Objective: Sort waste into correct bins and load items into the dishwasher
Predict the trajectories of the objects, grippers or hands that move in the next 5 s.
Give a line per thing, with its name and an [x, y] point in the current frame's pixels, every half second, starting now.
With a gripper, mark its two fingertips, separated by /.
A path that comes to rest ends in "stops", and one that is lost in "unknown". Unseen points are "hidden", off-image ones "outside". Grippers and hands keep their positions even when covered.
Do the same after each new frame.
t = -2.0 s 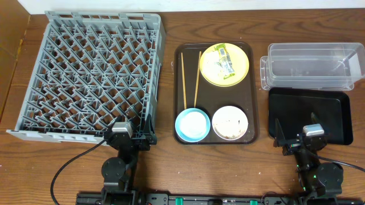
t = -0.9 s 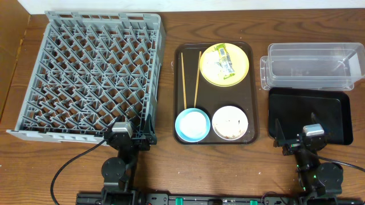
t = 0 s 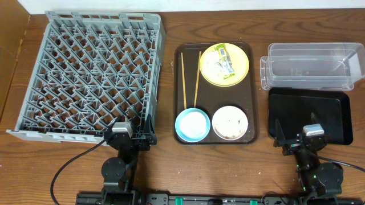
robot's left gripper: [119, 118]/[145, 115] [119, 118]/[145, 115] [119, 118]/[145, 115] [119, 118]/[145, 115] [121, 118]/[147, 115] [124, 107]/[151, 104] [134, 98]/[160, 93] [136, 100]/[162, 96] stops
robot's right gripper: [277, 119]/[310, 114] [277, 119]/[310, 114] [277, 119]/[310, 114] [278, 117]/[311, 112] [274, 118]/[306, 112] [269, 99]/[301, 90] [249, 58]/[274, 51] [209, 66]/[227, 60] [212, 75]/[217, 73] [233, 56]/[233, 56] [299, 58]/[314, 67]

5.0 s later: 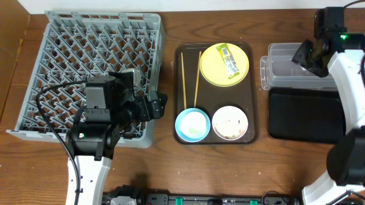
yellow-green snack wrapper: [228, 61] [228, 61] [228, 61] [248, 51] [290, 59] [300, 66] [293, 65] stops
white bowl: [230, 122] [230, 122] [230, 122] [230, 122] [230, 122] [230, 122] [230, 122] [230, 122] [237, 118] [242, 114] [243, 114]
robot's right gripper: [299, 58]/[314, 67] [247, 51]/[265, 52] [223, 67]/[237, 64] [238, 64]/[238, 64] [304, 65]/[304, 65] [305, 56]/[314, 66] [233, 83]/[246, 82] [229, 128]/[229, 128] [253, 115]/[253, 115] [222, 117]/[237, 113] [225, 118]/[233, 116]

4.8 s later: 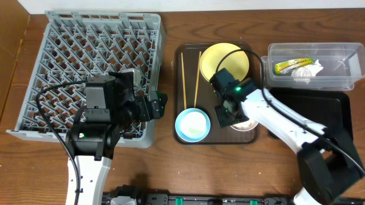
white bowl: [242, 114] [243, 114] [259, 102] [294, 100] [300, 95] [303, 93] [303, 95] [301, 95] [292, 96] [273, 102] [253, 110]
robot's right gripper: [223, 121]/[235, 118] [229, 119]/[229, 119] [237, 99]/[237, 99] [286, 90]/[286, 90] [303, 89]/[303, 89] [305, 88]/[305, 88] [303, 91]/[303, 91] [303, 91]/[303, 91] [299, 90]/[299, 90] [251, 98]/[251, 98] [221, 121]/[231, 117]

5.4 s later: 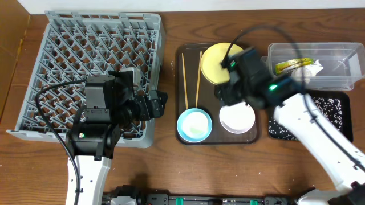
white cup: [195, 124] [196, 126] [198, 111] [192, 88] [177, 94] [173, 97] [170, 99] hidden hidden hidden [86, 124]
robot's left gripper: [137, 99]/[163, 94] [138, 100]/[163, 94] [140, 87]/[154, 78] [154, 91]/[157, 86] [169, 98]/[171, 94] [171, 99]/[173, 94] [172, 98]/[173, 94] [154, 90]/[163, 83] [75, 123]/[91, 107] [63, 132]/[75, 116] [70, 133]/[84, 111]
robot's right gripper: [216, 92]/[235, 86] [199, 122]/[210, 117] [207, 118]/[207, 118] [199, 73]/[199, 73] [175, 90]/[175, 90] [173, 90]/[173, 90] [172, 88]/[173, 85] [208, 65]/[214, 60] [223, 86]/[241, 86] [215, 92]/[234, 89] [215, 92]/[234, 89]

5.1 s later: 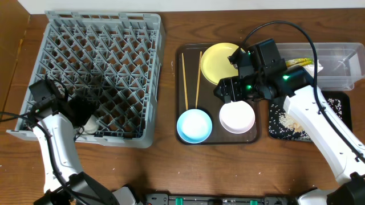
robot's left gripper: [71, 136]/[86, 112] [84, 103]/[109, 85] [121, 100]/[152, 98] [121, 100]/[152, 98] [121, 100]/[152, 98] [121, 100]/[152, 98] [121, 100]/[152, 98] [121, 100]/[152, 98] [123, 82]/[154, 80] [169, 82]/[197, 83] [179, 77]/[202, 79]
robot's right gripper: [215, 92]/[234, 89] [219, 90]/[239, 85] [217, 90]/[243, 84] [220, 96]/[246, 89] [247, 80]/[278, 59] [252, 122]/[280, 104] [253, 131]/[282, 115] stops

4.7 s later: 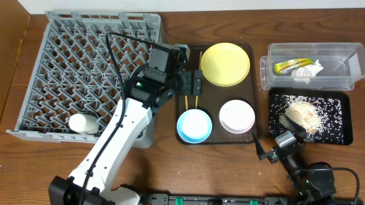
wooden chopstick: [198, 80] [198, 80] [198, 80] [200, 80] [177, 63] [144, 71] [147, 77] [147, 77] [147, 77] hidden [147, 77]
wooden chopstick: [185, 81] [185, 81] [184, 81] [184, 81] [184, 81] [184, 81] [184, 81] [184, 81] [184, 81] [174, 75] hidden
robot's left gripper: [171, 75]/[200, 76] [185, 86]/[203, 87] [186, 89]/[199, 90] [195, 94]/[196, 94] [171, 77]/[172, 77] [136, 82]/[137, 82] [144, 80]/[156, 81] [176, 79]/[187, 80] [181, 86]/[185, 87] [177, 87]/[178, 87] [140, 77]/[141, 77]

